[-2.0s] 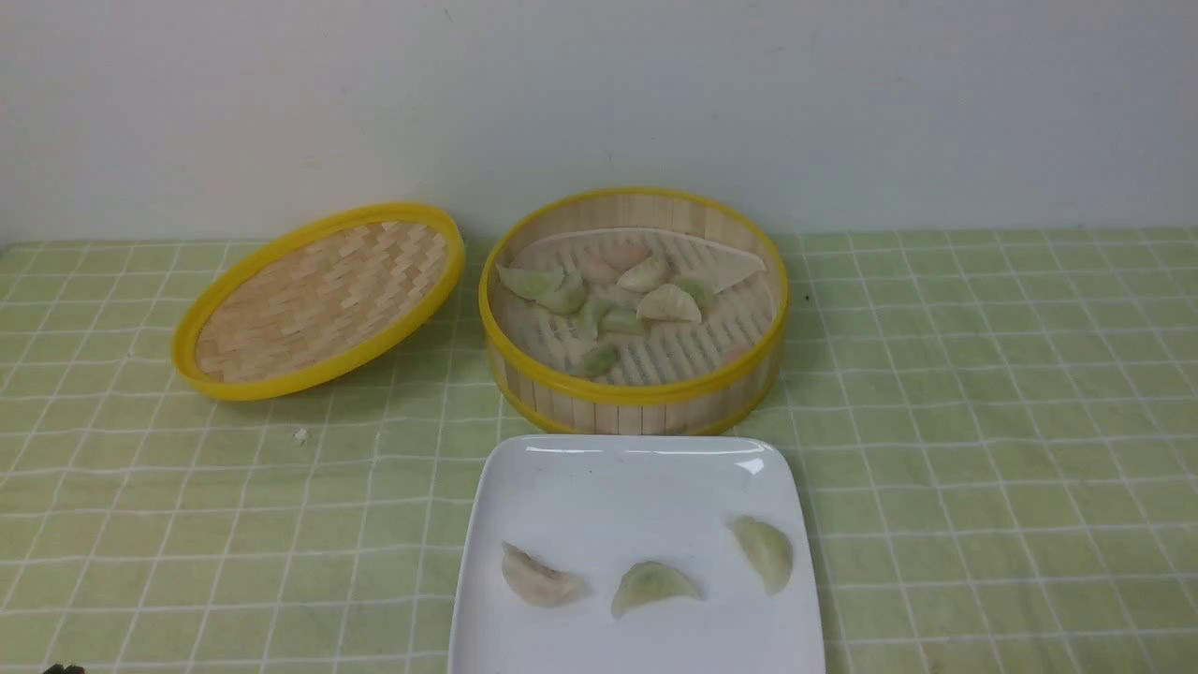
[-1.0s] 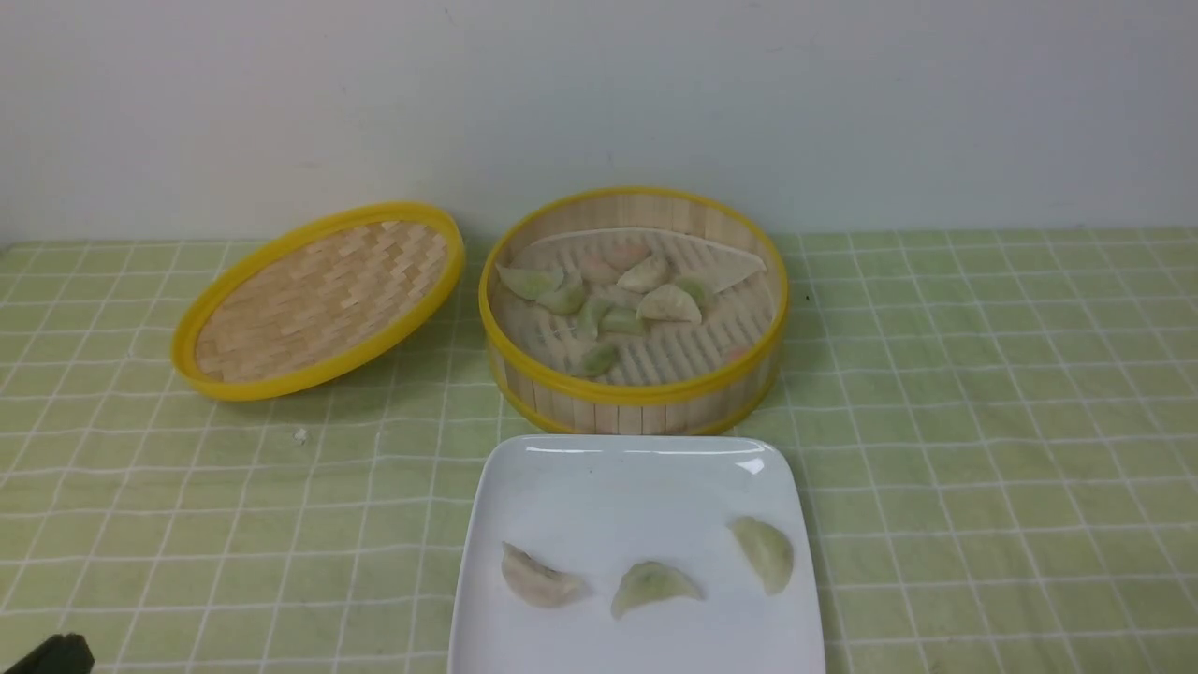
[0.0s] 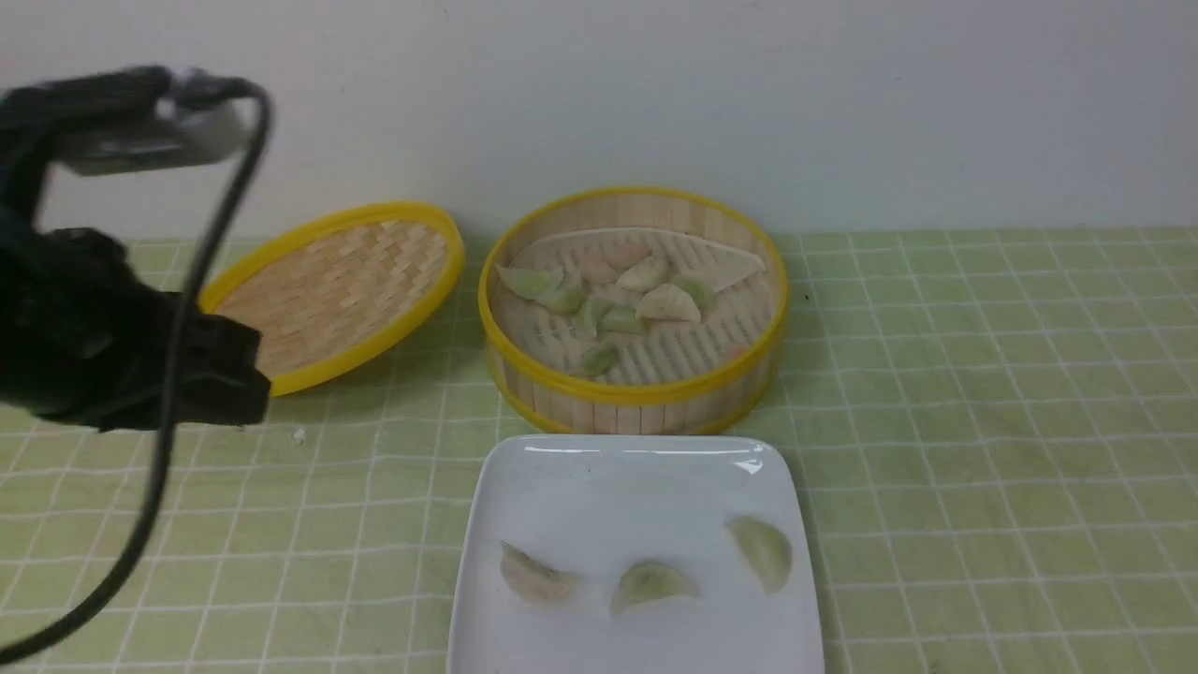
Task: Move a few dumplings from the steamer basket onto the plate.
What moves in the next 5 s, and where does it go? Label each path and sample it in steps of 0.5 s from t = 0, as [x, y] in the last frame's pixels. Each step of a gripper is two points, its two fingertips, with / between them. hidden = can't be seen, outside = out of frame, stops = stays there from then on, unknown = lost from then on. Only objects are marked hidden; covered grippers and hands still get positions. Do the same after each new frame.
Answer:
small green dumpling: [597, 359] [597, 359] hidden hidden hidden [565, 488] [608, 544] stops
robot's left gripper: [256, 403]/[256, 403] [500, 304]/[500, 304] [589, 304]/[625, 326] [595, 365]/[608, 371] [567, 249]/[585, 256] [563, 487]/[584, 497] [561, 427]/[593, 443] [417, 376]/[417, 376] [265, 411]/[265, 411] [247, 404]/[247, 404] [246, 404]/[246, 404]
robot's right gripper: outside outside [1191, 365]/[1191, 365] [1181, 399]/[1181, 399] [1165, 405]/[1165, 405] [1137, 390]/[1137, 390] [1015, 301]/[1015, 301] [777, 223]/[781, 221] [651, 288]/[685, 262] [660, 302]/[668, 294] [679, 202]/[689, 195]

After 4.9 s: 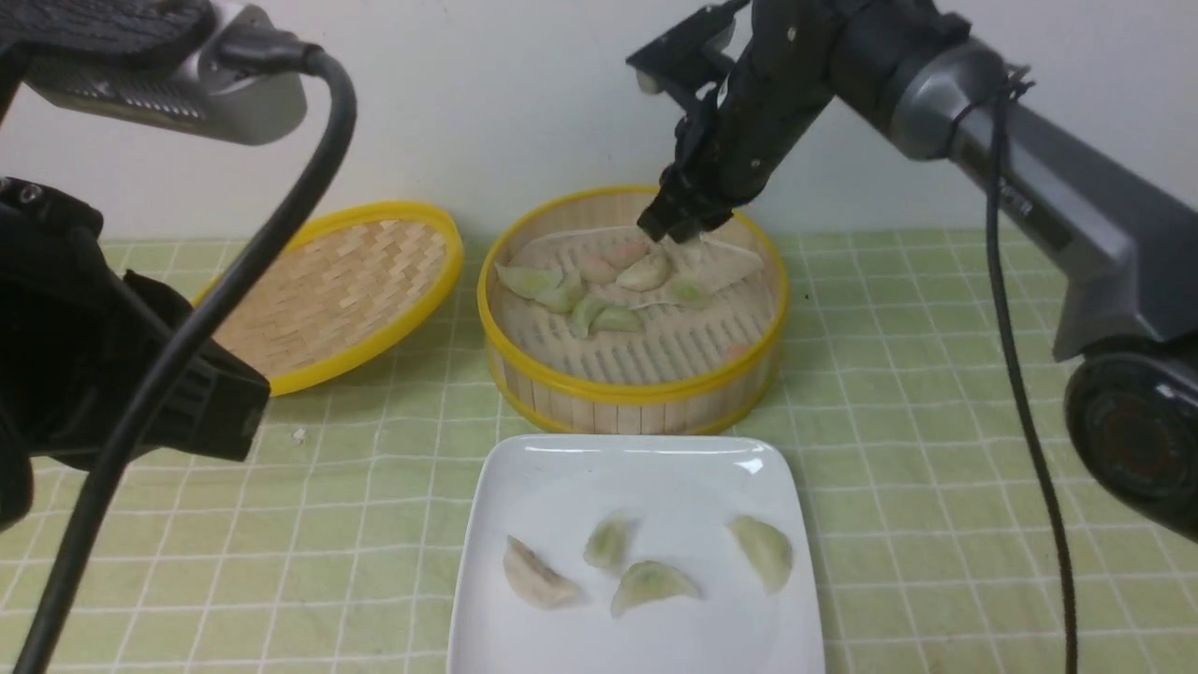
cream-colored dumpling: hidden [739, 401] [651, 520] stops
robot's left gripper: [246, 404]/[246, 404] [246, 406]/[246, 406] [263, 416]/[263, 416] [263, 416]/[263, 416] [282, 405]/[282, 405] [90, 480]/[90, 480] outside outside outside outside outside
robot's right gripper: [676, 229]/[684, 222] [757, 402]/[769, 396] [706, 485]/[750, 470] [903, 281]/[906, 280] outside outside outside outside outside outside outside

